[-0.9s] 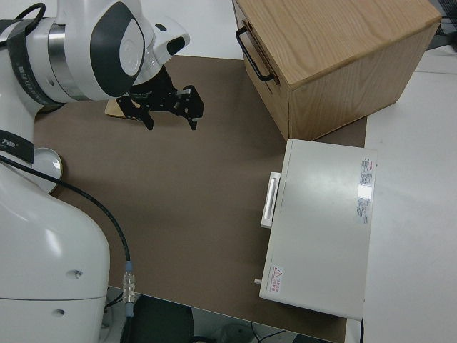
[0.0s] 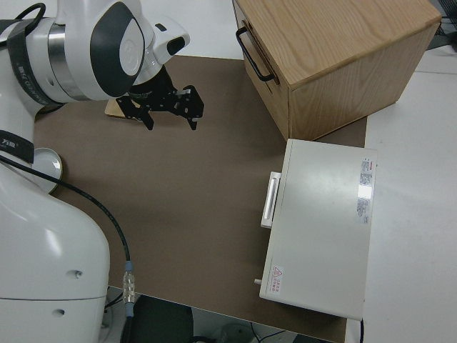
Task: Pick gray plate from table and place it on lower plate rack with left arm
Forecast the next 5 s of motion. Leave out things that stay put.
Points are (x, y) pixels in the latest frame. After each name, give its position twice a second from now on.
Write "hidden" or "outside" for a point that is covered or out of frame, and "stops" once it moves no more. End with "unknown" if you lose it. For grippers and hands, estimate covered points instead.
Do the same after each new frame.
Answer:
gray plate: (39, 172) (39, 172) (39, 172) (39, 172) (39, 172) (41, 172) (39, 169) (36, 165) (34, 161) hidden hidden

